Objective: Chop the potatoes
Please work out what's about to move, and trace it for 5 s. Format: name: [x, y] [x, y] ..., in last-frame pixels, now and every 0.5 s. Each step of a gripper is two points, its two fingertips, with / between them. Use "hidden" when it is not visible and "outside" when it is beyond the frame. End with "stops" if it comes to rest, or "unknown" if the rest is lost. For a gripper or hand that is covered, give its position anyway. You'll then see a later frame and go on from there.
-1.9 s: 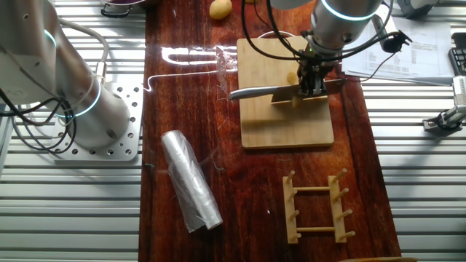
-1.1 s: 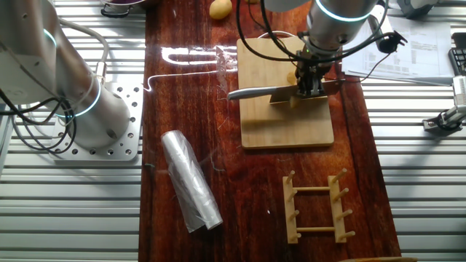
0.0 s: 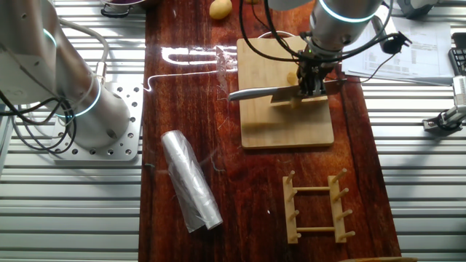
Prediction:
steel cleaver: [292, 91] [293, 86] [295, 76] [298, 63] [298, 60] [297, 59] [295, 58] [293, 58] [292, 61] stops
gripper: [301, 94]/[301, 94] [302, 89]/[302, 89] [304, 80]/[304, 81] [306, 64]/[306, 64] [306, 63]/[306, 63] [304, 63]/[304, 63] [303, 60]/[303, 61] [300, 62]/[300, 62] stops

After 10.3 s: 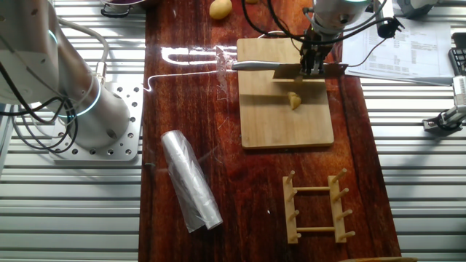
steel cleaver: [295, 70] [295, 70] [295, 69] [295, 69] [296, 70] [295, 71] [296, 73] [296, 71] [296, 69] [298, 64] [299, 58]
gripper: [303, 74]/[303, 74] [303, 74]/[303, 74] [303, 72]/[303, 72] [303, 72]/[303, 72] [303, 73]/[303, 73] [303, 73]/[303, 73] [303, 69]/[304, 76] [304, 72]/[304, 73] [304, 70]/[304, 70] [305, 64]/[305, 65] [308, 58]/[308, 59]

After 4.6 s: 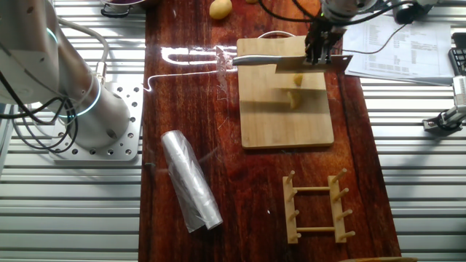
steel cleaver: [299, 63] [299, 57] [296, 52] [292, 54] [289, 56] [288, 58] [288, 61] [289, 64] [290, 68] [293, 70] [295, 71]
gripper: [306, 63]/[306, 64] [308, 57]/[308, 58] [304, 54]/[304, 54] [297, 55]/[297, 55] [296, 58]/[296, 59] [296, 57]/[296, 60] [296, 56]/[297, 62] [297, 58]/[298, 64] [298, 60]/[299, 66] stops

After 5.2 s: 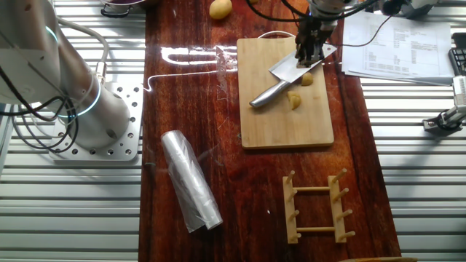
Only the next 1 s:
gripper: [298, 61]/[299, 67] [298, 61]/[298, 62] [297, 70]/[297, 70]

